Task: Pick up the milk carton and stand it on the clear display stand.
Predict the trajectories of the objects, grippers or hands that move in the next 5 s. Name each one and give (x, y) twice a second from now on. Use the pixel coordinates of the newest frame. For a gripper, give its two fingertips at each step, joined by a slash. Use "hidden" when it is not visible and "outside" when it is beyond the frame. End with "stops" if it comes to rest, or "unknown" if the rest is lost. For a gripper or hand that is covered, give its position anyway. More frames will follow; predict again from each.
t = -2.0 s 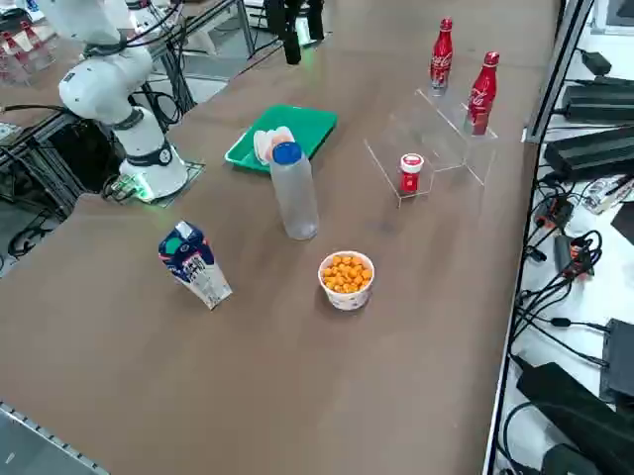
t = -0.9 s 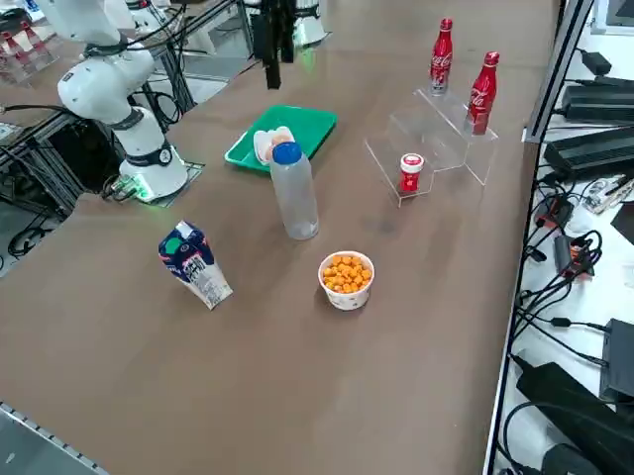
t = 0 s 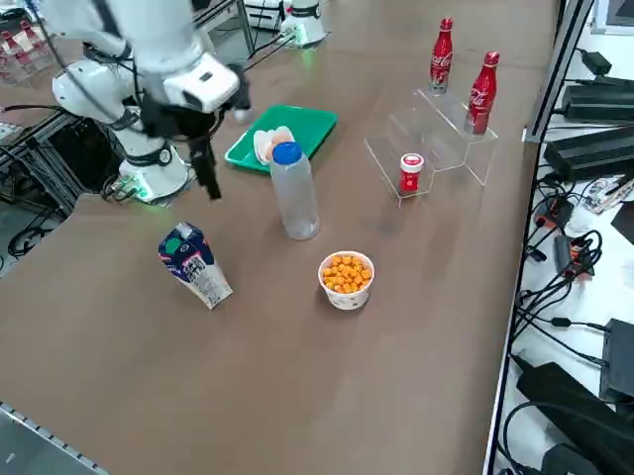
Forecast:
blue and white milk carton: (196, 266) (196, 266) (196, 266) (196, 266) (196, 266) (196, 266) (203, 250) (213, 229) (222, 208) (272, 161) (321, 125)
gripper: (218, 195)/(214, 163) (193, 235)/(183, 205) (187, 249)/(171, 223) (187, 252)/(166, 228) (190, 254)/(169, 231) (191, 262)/(172, 239) (190, 263)/(177, 247) (187, 254)/(177, 242) (204, 208)/(194, 195) (263, 143)/(255, 130) (326, 102)/(320, 90)

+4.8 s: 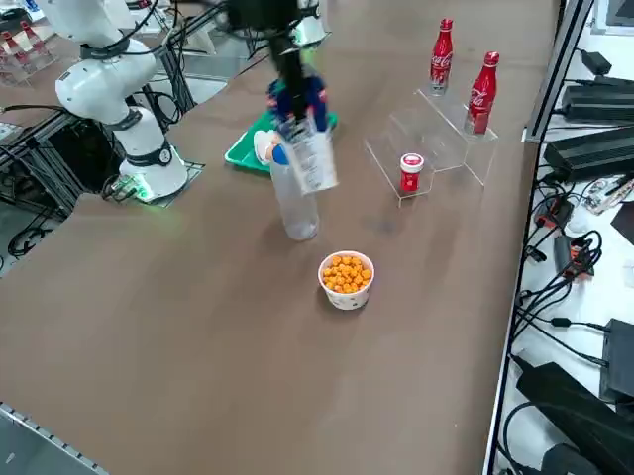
blue and white milk carton: (303, 134) (338, 116) (373, 98) (402, 86) (415, 92) (428, 97) (430, 101) (432, 105) stops
gripper: (299, 118)/(293, 107) (347, 89)/(341, 78) (383, 70)/(376, 61) (408, 73)/(400, 65) (426, 81)/(418, 73) (432, 83)/(425, 76) (433, 91)/(425, 83) (438, 89)/(424, 75) (442, 87)/(427, 72) (450, 80)/(436, 65) (456, 65)/(443, 51)

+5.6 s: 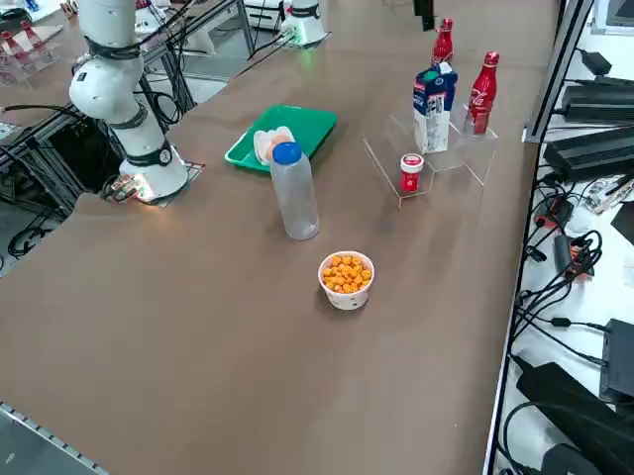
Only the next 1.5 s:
gripper: (429, 27)/(421, 13) (368, 21)/(377, 4) (308, 40)/(330, 19) (282, 54)/(306, 30)

